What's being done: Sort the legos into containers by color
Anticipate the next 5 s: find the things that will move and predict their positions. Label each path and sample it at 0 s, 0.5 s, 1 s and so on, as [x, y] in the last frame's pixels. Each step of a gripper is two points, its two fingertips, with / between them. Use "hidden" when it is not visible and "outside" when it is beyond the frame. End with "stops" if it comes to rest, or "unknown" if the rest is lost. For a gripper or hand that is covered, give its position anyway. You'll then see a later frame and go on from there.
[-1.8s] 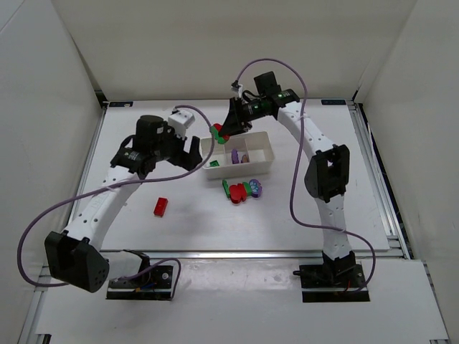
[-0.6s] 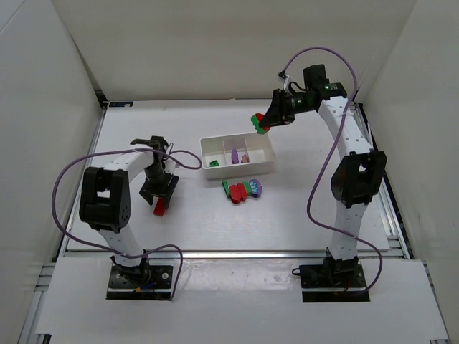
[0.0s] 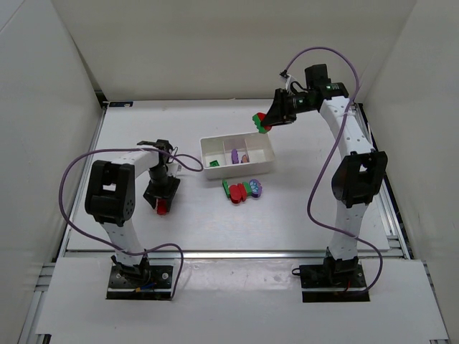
red rectangular brick: [162, 206] [169, 177] [188, 149] [239, 129] [262, 134] [259, 148] [257, 154] stops
red arched lego piece: [265, 121] [265, 122] [273, 122] [302, 120] [319, 127] [317, 127] [299, 125] [272, 122] [265, 124] [270, 121] [280, 118]
small green brick: [256, 119] [257, 120] [265, 120] [294, 116] [312, 122] [310, 123] [291, 122] [264, 120] [258, 125] [251, 135] [226, 144]
small green brick: [261, 128] [262, 130] [269, 129] [297, 127] [314, 134] [312, 134] [294, 133] [269, 131] [263, 134] [268, 131] [278, 127]
robot's left gripper: [155, 208]/[168, 211] [159, 207]/[167, 208] [187, 135]/[194, 137] [243, 134]/[249, 136] [260, 140]/[266, 142] [252, 147]/[263, 151] [252, 132]/[257, 131] [259, 126]/[257, 128] [257, 127]/[256, 128] [255, 131]/[255, 131] [224, 143]/[231, 143]
robot's right gripper: [261, 124]/[265, 125] [262, 124]/[265, 125] [265, 125]/[269, 125] [304, 123]/[309, 125] [315, 127]/[320, 129] [313, 129]/[318, 131] [300, 126]/[301, 128] [270, 125]/[269, 127] [258, 129]/[257, 131] [263, 127]/[263, 128] [278, 121]/[279, 123]

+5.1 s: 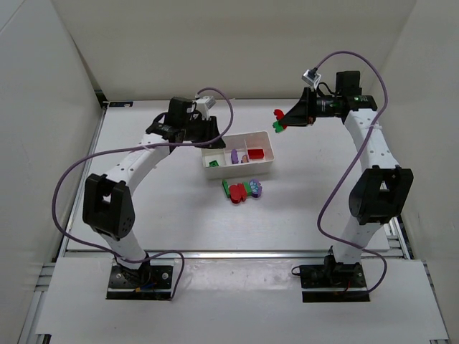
red arched lego piece: [280, 118] [280, 118] [273, 119] [264, 119] [256, 121] [255, 122] [260, 120] [268, 122] [270, 129] [266, 136] [263, 143]
small green brick: [221, 145] [206, 164] [206, 164] [206, 164] [206, 164] [206, 164] [206, 164] [206, 164] [206, 164] hidden hidden
small green brick: [278, 127] [278, 127] [271, 128] [263, 129] [256, 131] [255, 131] [249, 142] [227, 144] [212, 145] [211, 149] [209, 152]
robot's left gripper: [218, 144]/[225, 145] [202, 156]/[217, 159] [235, 134]/[241, 135] [254, 135]/[254, 136] [254, 133]/[254, 135] [254, 134]/[254, 135] [251, 142]/[251, 143] [224, 148]/[227, 148] [204, 150]/[210, 150] [196, 148]/[214, 149] [189, 129]/[205, 126]
robot's right gripper: [278, 121]/[279, 123] [278, 121]/[278, 123] [272, 123]/[272, 124] [260, 124]/[260, 126] [254, 126]/[254, 128] [254, 126]/[253, 127] [256, 126]/[255, 127] [267, 123]/[267, 125] [270, 130]/[273, 131] [271, 130]/[274, 131] [260, 146]/[265, 146]

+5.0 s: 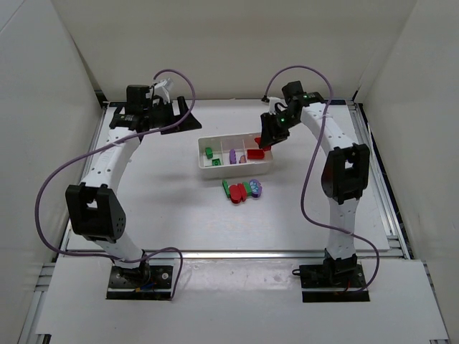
red arched lego piece: [263, 143] hidden hidden hidden hidden hidden [260, 161] stops
red oval brick: [235, 193] [235, 193] [235, 193] [235, 193] [235, 193] [235, 193] [235, 193] [234, 194] [237, 188] [244, 197] [245, 197]
green square brick: [247, 188] [247, 188] [247, 188] [247, 188] [247, 188] [247, 188] [247, 188] [243, 185] [244, 178] [249, 184] [249, 183]
purple flower lego piece: [255, 188] [255, 188] [255, 188] [255, 188] [255, 188] [255, 188] [255, 188] [248, 181] [249, 174] [253, 179] [252, 179]
robot's left gripper: [185, 129]/[201, 126] [194, 140]/[208, 141] [216, 176]/[220, 184] [221, 174]/[218, 192] [227, 182]/[217, 198] [232, 181]/[222, 196] [232, 182]/[223, 194] [224, 191]/[221, 195] [224, 186]/[222, 189] [234, 183]/[233, 187] [222, 134]/[224, 137]
robot's right gripper: [260, 147]/[265, 146] [258, 148]/[268, 145] [262, 152]/[270, 147] [280, 152]/[288, 149] [293, 150]/[301, 148] [299, 149]/[307, 148] [299, 149]/[308, 148] [299, 149]/[307, 148] [291, 144]/[298, 146] [272, 145]/[276, 148] [275, 147]/[281, 148]

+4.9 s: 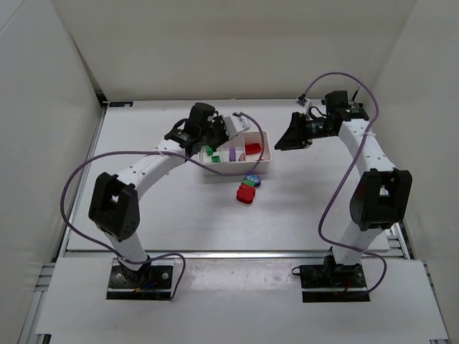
red oval brick: [245, 197] [245, 197] [245, 197] [245, 197] [245, 197] [245, 197] [245, 197] [245, 197] [244, 195] [242, 188] [243, 185]
purple flower lego piece: [252, 179] [252, 179] [252, 179] [252, 179] [252, 179] [252, 179] [252, 179] [252, 179] [254, 180] [261, 175] [262, 171]
robot's left gripper: [226, 135]/[228, 138] [211, 145]/[213, 147] [201, 142]/[216, 151] [230, 155]/[245, 168] [233, 179]/[252, 191] [233, 187]/[253, 197] [235, 188]/[254, 196] [237, 191]/[254, 199] [238, 192]/[253, 198] [238, 180]/[248, 195] [238, 175]/[247, 192]
robot's right gripper: [275, 147]/[280, 148] [276, 149]/[282, 149] [277, 150]/[283, 150] [277, 151]/[284, 151] [279, 158]/[287, 157] [283, 161]/[291, 160] [286, 162]/[294, 161] [287, 161]/[296, 161] [287, 162]/[296, 161] [283, 153]/[289, 155] [271, 148]/[272, 151]

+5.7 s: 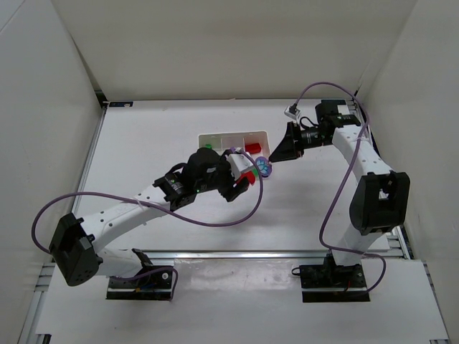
red oval brick: [244, 180] [245, 177] [244, 176] [243, 174] [247, 164] [251, 154] stops
red curved lego piece: [250, 176] [250, 171] [253, 165] [263, 153] [270, 153] [278, 153] [280, 153] [270, 150] [263, 148] [257, 155] [256, 155]
green square brick: [255, 171] [256, 166] [259, 160] [269, 149] [276, 149] [284, 149] [286, 149] [276, 146] [268, 144] [262, 150] [262, 150]
purple flower lego piece: [263, 166] [264, 161] [267, 155] [278, 146] [286, 147] [294, 147] [296, 146] [286, 144] [278, 141] [272, 146] [270, 145]
robot's left gripper: [238, 171]/[247, 188] [239, 165]/[249, 183] [239, 164]/[249, 182] [235, 166]/[246, 183] [238, 135]/[251, 148] [247, 143]/[259, 153] [242, 138]/[257, 148] [250, 130]/[255, 146] [251, 151]/[246, 160] [253, 144]/[252, 151] [255, 149]/[254, 154]
robot's right gripper: [268, 158]/[270, 160] [264, 162]/[264, 163] [267, 157]/[267, 158] [276, 148]/[276, 149] [283, 146]/[284, 147] [297, 148]/[298, 149] [298, 148]/[299, 149] [282, 146]/[282, 147] [279, 142]/[279, 142] [272, 149]/[271, 147] [271, 148]/[270, 146]

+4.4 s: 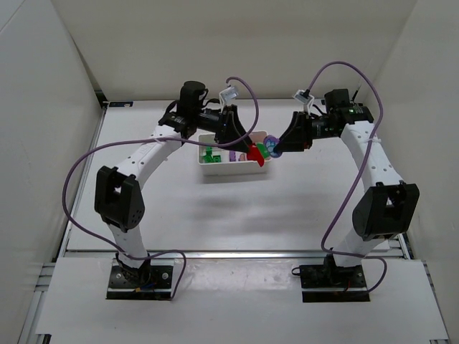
red curved lego piece: [257, 156] [256, 155] [256, 155] [250, 173] [255, 159] [258, 151] stops
green square brick: [263, 150] [262, 150] [261, 149] [267, 145] [277, 144] [279, 142] [277, 140] [274, 137] [269, 141] [263, 146] [260, 148]
purple flower lego piece: [272, 146] [271, 145] [270, 144] [277, 140] [287, 141] [289, 139] [287, 137] [284, 134] [278, 137] [271, 141] [267, 143]
robot's left gripper: [252, 143]/[250, 150] [254, 149]/[254, 154] [255, 149]/[255, 152] [249, 168]/[249, 170] [248, 158]/[251, 162] [249, 147]/[255, 150] [255, 143]/[264, 149] [260, 150]/[257, 153] [259, 144]/[257, 148] [260, 141]/[259, 144] [261, 144]/[260, 146]
robot's right gripper: [273, 148]/[272, 147] [271, 148]/[270, 146] [270, 148]/[270, 146] [273, 147]/[273, 144] [285, 142]/[287, 140] [295, 142]/[297, 141] [294, 143]/[295, 142] [284, 135]/[283, 135] [273, 141]/[272, 141] [270, 142]/[269, 142] [267, 144]/[266, 143]

